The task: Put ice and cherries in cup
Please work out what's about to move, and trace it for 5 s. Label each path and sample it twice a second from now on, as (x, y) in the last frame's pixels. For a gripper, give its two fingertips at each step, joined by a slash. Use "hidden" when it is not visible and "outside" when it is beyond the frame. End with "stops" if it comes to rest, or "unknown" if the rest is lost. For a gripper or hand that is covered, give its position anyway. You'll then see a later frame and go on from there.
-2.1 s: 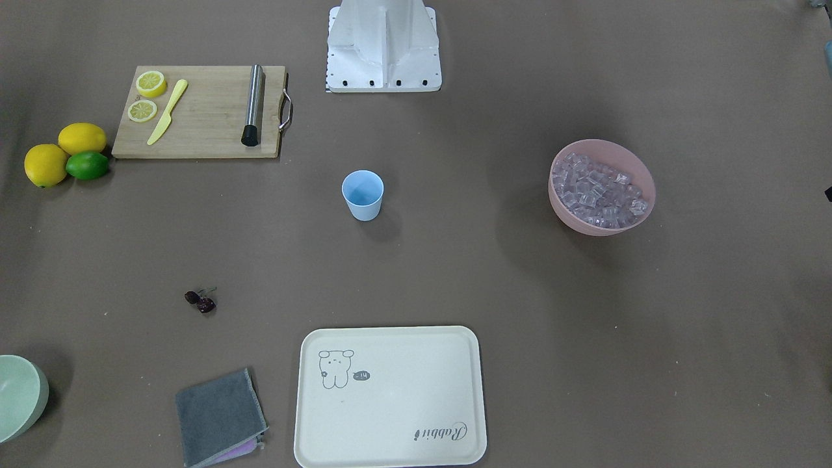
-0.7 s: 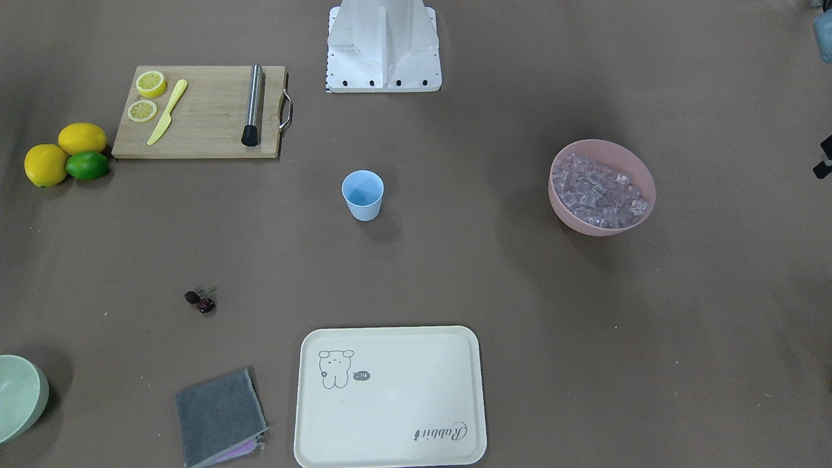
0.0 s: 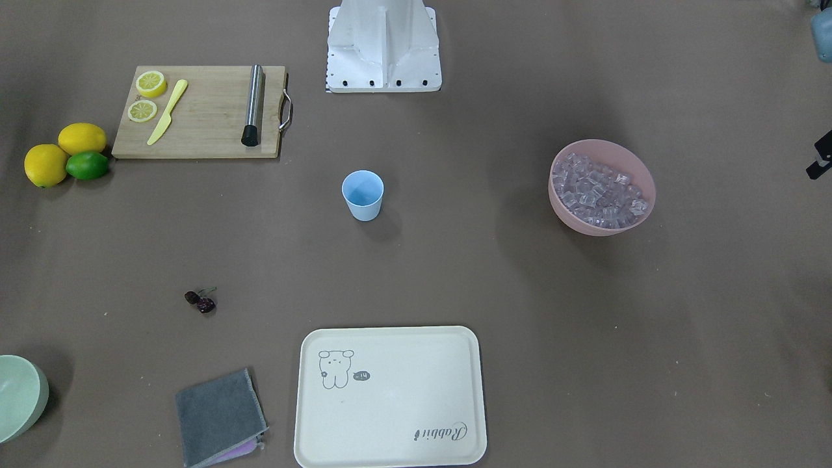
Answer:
robot's left gripper: outside/(804, 176) (775, 192)/(728, 186) (673, 176)/(629, 171) (626, 175)/(588, 170) (612, 178)/(580, 170) (618, 178)/(587, 168) (610, 176)/(582, 167) (609, 183)/(583, 173) (594, 169)/(589, 167) (606, 172)/(604, 171) (607, 183)/(576, 177)

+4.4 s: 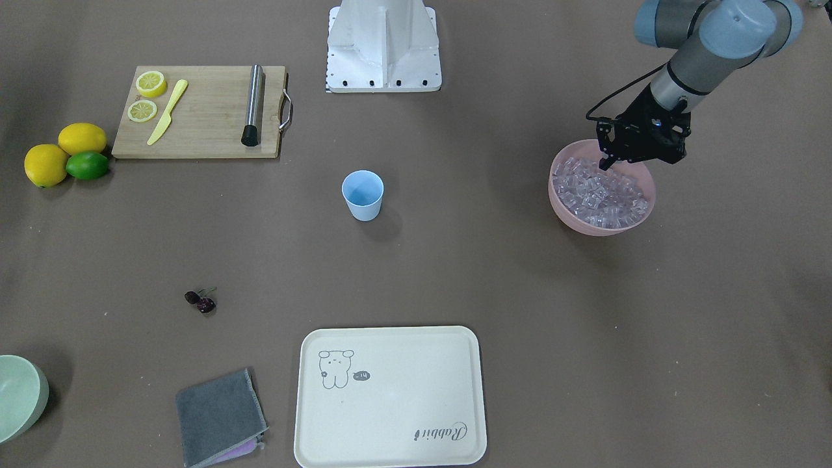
clear ice cube: (593, 183) (593, 183) (593, 183) (593, 183) (593, 183) (593, 183) (593, 183) (593, 182) (592, 176) (592, 170) (542, 165)
robot's left gripper: (601, 168)/(601, 167) (606, 183)/(583, 178) (609, 179)/(578, 179) (609, 175)/(583, 179) (606, 177)/(581, 183) (602, 179)/(582, 183) (602, 180)/(583, 184) (600, 181)/(583, 185) (595, 181)/(585, 184) (594, 166)/(584, 168) (564, 154)/(554, 154)

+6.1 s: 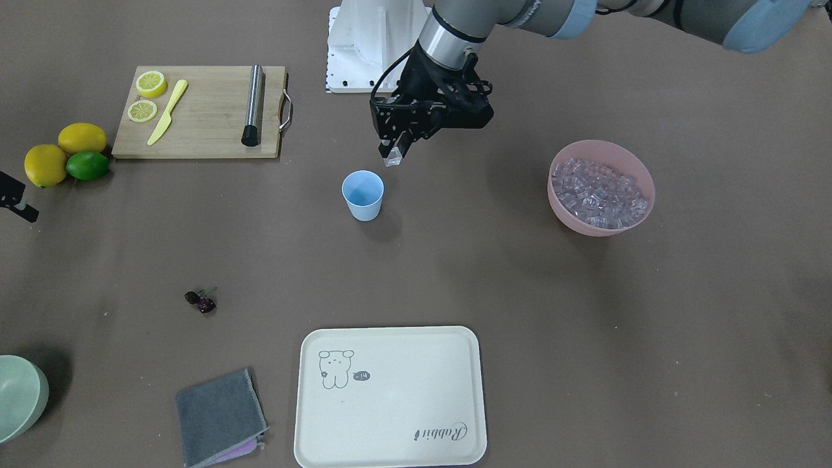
clear ice cube: (393, 157) (380, 176) (367, 194) (363, 202) stops
robot's left gripper: (390, 159)/(376, 159) (375, 170)/(362, 170) (369, 174)/(355, 174) (396, 182)/(352, 181) (467, 198)/(422, 188) (535, 198)/(490, 188) (606, 174)/(559, 168) (625, 184)/(580, 182) (623, 209)/(584, 199) (614, 226)/(578, 214) (614, 225)/(580, 214)
robot's right gripper: (47, 217)/outside (96, 188)/(50, 214) (111, 150)/(69, 179) (120, 140)/(78, 169) (135, 173)/(88, 197) (157, 194)/(105, 215) (172, 209)/(119, 229) stops

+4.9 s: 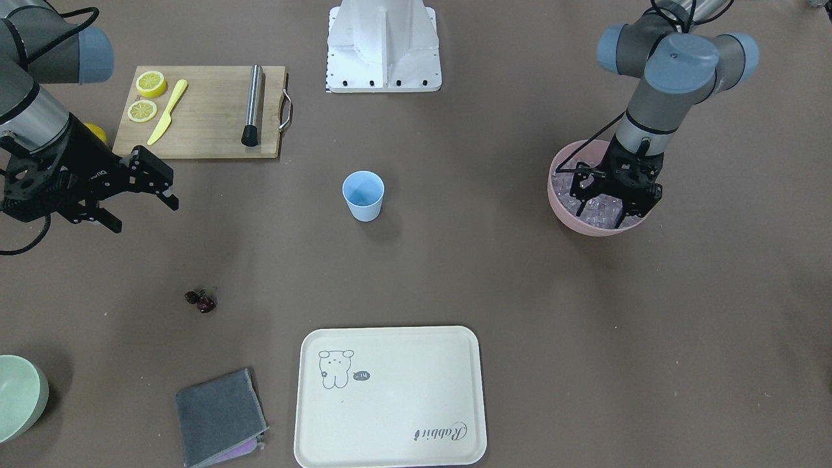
clear ice cube: (598, 217) (598, 217) (598, 213) (598, 208) (541, 193) (465, 189) (383, 197) (367, 195) stops
robot's left gripper: (614, 226)/(580, 214) (610, 225)/(582, 216) (600, 221)/(588, 218) (603, 212)/(591, 207) (563, 190)/(550, 186) (466, 183)/(453, 179) (388, 196)/(375, 193) (373, 195)/(360, 192) (381, 180)/(369, 177) (375, 173)/(360, 170) (408, 165)/(362, 154)

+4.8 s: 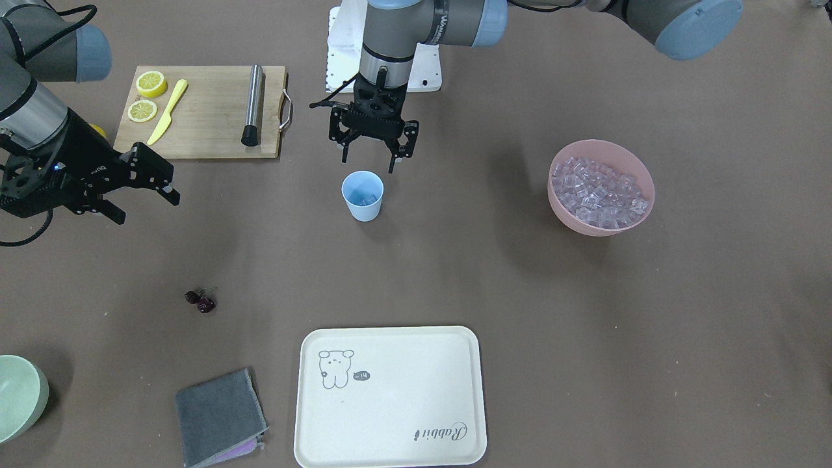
robot's left gripper: (387, 171)/(351, 162) (456, 166)/(410, 154) (556, 163)/(510, 155) (605, 154)/(562, 158) (606, 178)/(569, 185) (606, 188)/(570, 197) (607, 191)/(573, 201) (610, 190)/(578, 200) (614, 180)/(580, 190) (617, 187)/(584, 198) (612, 192)/(579, 203)
robot's right gripper: (177, 202)/(126, 220) (176, 203)/(126, 220) (178, 201)/(127, 219) (179, 196)/(128, 215) (180, 194)/(128, 214) (181, 192)/(129, 212) (181, 189)/(130, 209) (183, 186)/(132, 205) stops

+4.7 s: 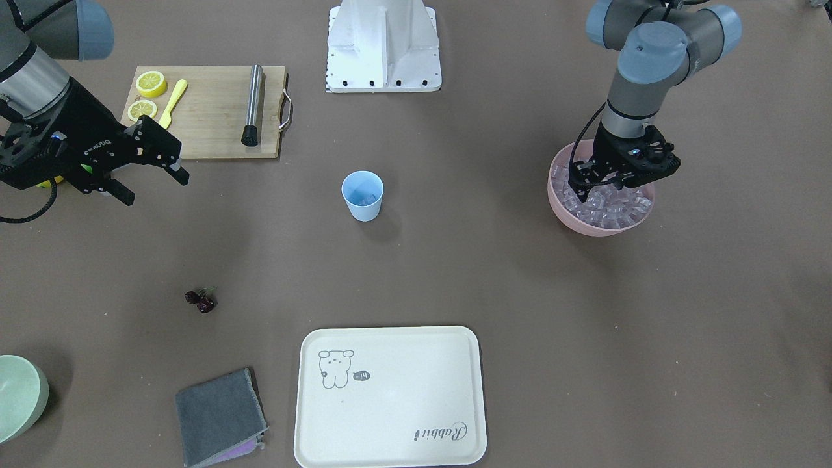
clear ice cube: (597, 200) (600, 202) (602, 202) (602, 198) (558, 191) (509, 184) (460, 177) (403, 179) (369, 184) (368, 192) (368, 196)
robot's left gripper: (616, 188)/(582, 200) (612, 193)/(579, 204) (614, 200)/(590, 208) (606, 196)/(594, 200) (602, 191)/(589, 195) (516, 182)/(502, 183) (422, 178)/(408, 179) (383, 184)/(369, 185) (374, 180)/(361, 180) (371, 185)/(355, 186) (386, 183)/(341, 184)
robot's right gripper: (186, 183)/(135, 201) (186, 181)/(136, 200) (189, 177)/(139, 196) (192, 175)/(142, 194) (192, 176)/(142, 195) (182, 179)/(131, 198) (195, 214)/(143, 228) (219, 258)/(167, 267) (223, 271)/(173, 278) (225, 276)/(176, 282) (220, 285)/(175, 291)

